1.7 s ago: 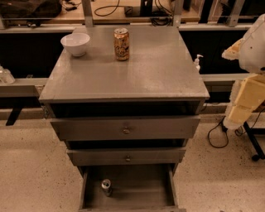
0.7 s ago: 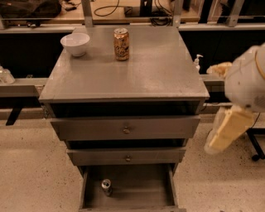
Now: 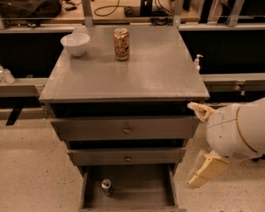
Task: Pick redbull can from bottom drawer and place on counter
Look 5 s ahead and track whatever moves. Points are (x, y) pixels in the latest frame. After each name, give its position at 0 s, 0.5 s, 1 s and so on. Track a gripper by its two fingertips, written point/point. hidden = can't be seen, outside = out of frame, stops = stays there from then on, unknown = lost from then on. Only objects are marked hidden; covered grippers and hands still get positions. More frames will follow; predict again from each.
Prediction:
robot gripper: (188, 105)/(188, 185) (185, 108)/(181, 182) (168, 122)/(161, 190) (151, 141)/(143, 202) (149, 159)/(142, 210) (147, 163)/(141, 210) (136, 167)/(132, 210) (122, 172)/(121, 210) (114, 177)/(113, 210) (115, 178)/(110, 210) (116, 176)/(108, 210)

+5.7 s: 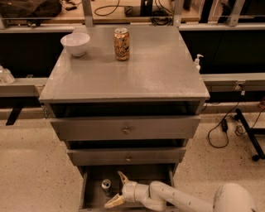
silver Red Bull can: (107, 188) (107, 188) (107, 188) (107, 188) (108, 188) (109, 187) (116, 188) (122, 186) (129, 181) (137, 175) (145, 169)
robot gripper: (118, 172)/(105, 206) (117, 169)/(104, 202) (116, 167)/(101, 200) (112, 172)/(101, 196) (109, 177)/(101, 193) (108, 178)/(103, 188) (116, 176)/(111, 187) (120, 175)/(116, 187) (126, 170)/(124, 183) (134, 163)/(133, 177) (141, 157)/(142, 171)

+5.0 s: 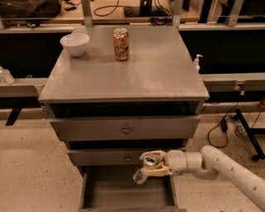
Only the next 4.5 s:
silver Red Bull can: (145, 169) (160, 156) (165, 152) (150, 126) (138, 102) (139, 84) (144, 71) (148, 71) (151, 73) (151, 71)
robot gripper: (141, 157)/(142, 171) (153, 143)/(157, 161) (158, 138)/(162, 157) (140, 112)/(144, 129) (127, 87)/(130, 103) (131, 68)/(131, 83) (137, 54)/(136, 68) (144, 54)/(141, 67) (147, 57)/(144, 69) (148, 56)/(142, 71)

